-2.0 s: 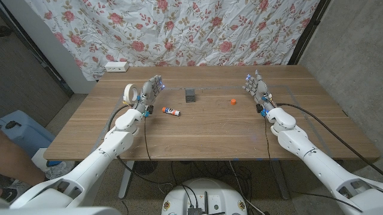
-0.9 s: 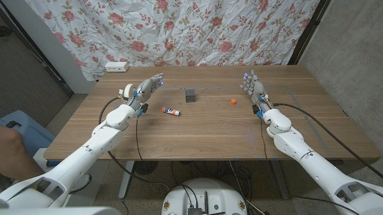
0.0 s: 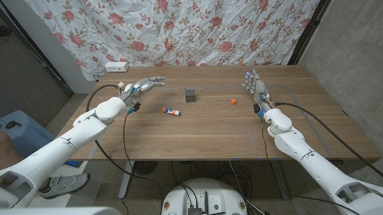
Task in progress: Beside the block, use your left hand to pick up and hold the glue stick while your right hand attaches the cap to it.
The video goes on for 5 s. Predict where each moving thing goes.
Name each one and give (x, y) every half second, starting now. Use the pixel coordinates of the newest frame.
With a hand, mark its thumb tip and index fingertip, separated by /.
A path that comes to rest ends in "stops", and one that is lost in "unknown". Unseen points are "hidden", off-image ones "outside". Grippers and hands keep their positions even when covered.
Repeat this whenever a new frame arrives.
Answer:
left robot hand: (165, 84)/(166, 78) (165, 87)/(166, 79) (166, 92)/(168, 83) (167, 96)/(170, 86) (168, 101)/(173, 90) (168, 105)/(174, 93) (168, 108)/(175, 97) (169, 112)/(176, 101) (170, 115)/(177, 105) (171, 117)/(177, 108) (171, 118)/(176, 109)

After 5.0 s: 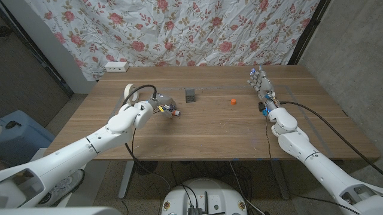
glue stick: (171, 112) (171, 112) (171, 112) (172, 112) (171, 113) (171, 111) (171, 109) (172, 106) (173, 103) (176, 101) (178, 100)
left robot hand: (171, 118)/(176, 109) (171, 116)/(176, 109) (172, 115)/(175, 109) (172, 115)/(176, 109) (172, 116)/(175, 110) (172, 115)/(175, 109) (172, 113)/(175, 107) (172, 110)/(176, 105) (174, 107)/(177, 102) (177, 103)/(180, 98) (179, 102)/(182, 96)
right robot hand: (260, 66)/(253, 70) (260, 66)/(252, 70) (260, 67)/(253, 70) (260, 67)/(253, 71) (261, 67)/(253, 71) (261, 66)/(253, 70) (257, 65)/(251, 68) (251, 65)/(247, 67) (241, 70)/(242, 68) (233, 78)/(236, 72) (230, 85)/(232, 74)

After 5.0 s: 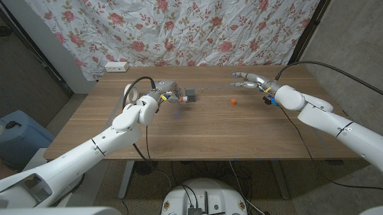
glue stick: (178, 100) (181, 99) (184, 99) (187, 99) (189, 100) (191, 99) (192, 99) stops
left robot hand: (179, 102)/(182, 96) (182, 101)/(184, 95) (184, 100)/(186, 95) (188, 100)/(189, 94) (190, 100)/(191, 95) (191, 100)/(192, 94) (192, 100)/(193, 94) stops
right robot hand: (230, 85)/(232, 74) (231, 90)/(230, 77) (232, 94)/(231, 79) (233, 97)/(232, 82) (235, 100)/(232, 86) (235, 103)/(232, 90) (235, 105)/(231, 93) (235, 105)/(231, 94) (235, 105)/(231, 96) stops

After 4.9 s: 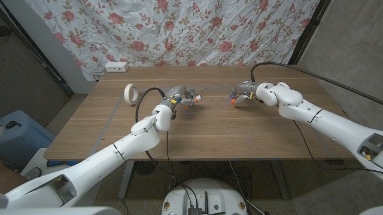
glue stick: (194, 101) (194, 102) (194, 102) (194, 102) (194, 102) (196, 102) (197, 102) (199, 100) (200, 97) (203, 97) (206, 96)
orange cap: (233, 102) (233, 102) (233, 102) (233, 102) (233, 102) (233, 100) (233, 96) (233, 92) (234, 87) (234, 85) (233, 82)
left robot hand: (194, 102)/(194, 96) (193, 103)/(194, 97) (193, 103)/(194, 98) (193, 103)/(194, 98) (193, 103)/(194, 98) (194, 103)/(196, 98) (196, 102)/(197, 97) (198, 100)/(199, 96) (200, 99)/(201, 94) (203, 98)/(203, 93) (205, 97)/(206, 92)
right robot hand: (235, 105)/(231, 97) (234, 105)/(230, 98) (233, 104)/(230, 99) (233, 104)/(231, 99) (233, 104)/(231, 99) (234, 102)/(231, 97) (235, 99)/(232, 94) (235, 94)/(232, 89) (236, 88)/(233, 84) (237, 86)/(233, 81) (237, 83)/(233, 79)

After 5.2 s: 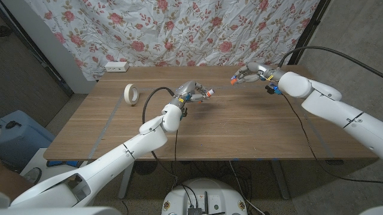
orange cap: (233, 81) (231, 80) (228, 79) (225, 79) (223, 79) (222, 79) (221, 81) stops
right robot hand: (237, 82)/(233, 78) (234, 80)/(230, 76) (231, 80)/(227, 76) (228, 79)/(225, 75) (227, 79)/(223, 75) (225, 80)/(222, 76) (224, 81)/(221, 77) stops

